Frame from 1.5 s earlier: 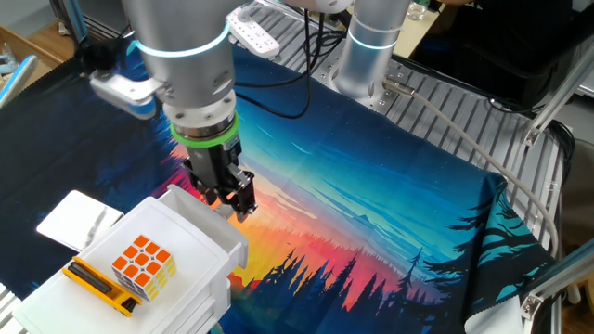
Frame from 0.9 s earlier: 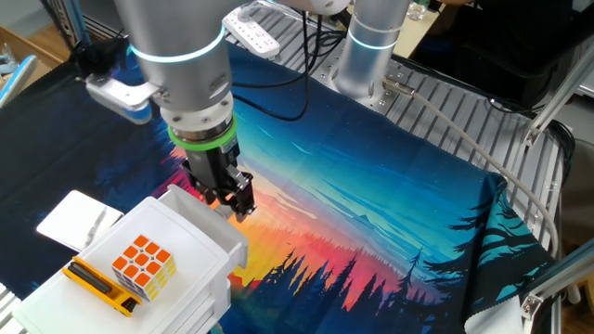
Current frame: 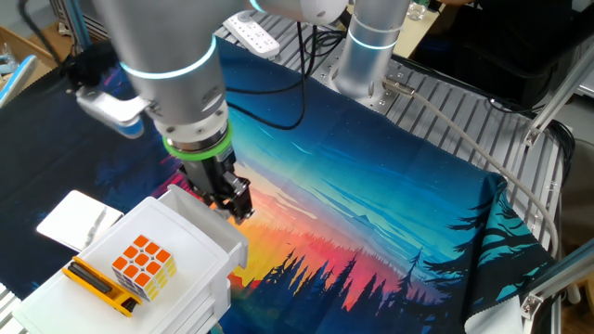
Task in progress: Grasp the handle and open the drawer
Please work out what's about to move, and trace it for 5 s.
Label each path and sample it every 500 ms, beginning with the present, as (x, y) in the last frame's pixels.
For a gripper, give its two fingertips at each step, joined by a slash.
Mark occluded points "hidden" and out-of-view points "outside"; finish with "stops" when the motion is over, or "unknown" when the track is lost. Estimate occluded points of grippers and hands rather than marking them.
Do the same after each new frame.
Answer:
gripper: (241, 218)/(215, 202) (240, 218)/(214, 204) (242, 216)/(215, 202) (241, 216)/(215, 201) (243, 201)/(216, 187) (244, 205)/(217, 191) (242, 210)/(221, 200) stops

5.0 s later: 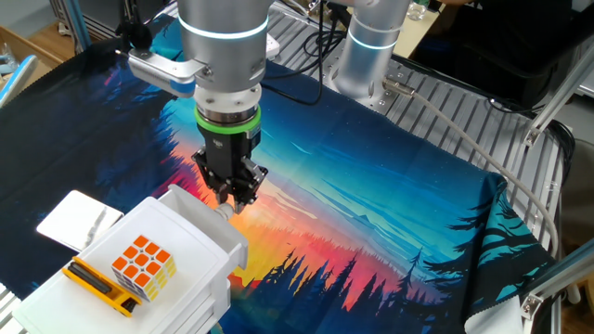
white plastic drawer: (159, 266) (158, 267) (157, 268) (157, 268) (157, 268) (156, 269) (161, 267) (172, 260) (178, 255) (184, 252) (192, 247)
gripper: (239, 210)/(224, 202) (236, 207)/(228, 203) (238, 209)/(230, 205) (248, 218)/(222, 203) (237, 216)/(220, 207) (233, 215)/(222, 209) (238, 213)/(228, 207) (247, 204)/(238, 198) (254, 202)/(245, 196) (260, 199)/(250, 193) (269, 190)/(259, 185)

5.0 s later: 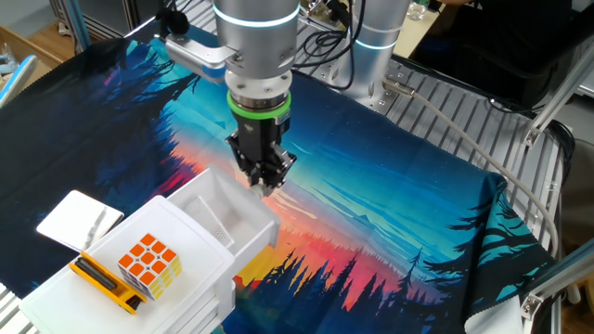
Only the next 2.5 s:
white plastic drawer: (192, 247) (203, 238) stops
gripper: (267, 191)/(258, 186) (278, 183)/(269, 177) (280, 181)/(271, 175) (285, 181)/(266, 169) (289, 161)/(257, 144) (276, 132)/(252, 120)

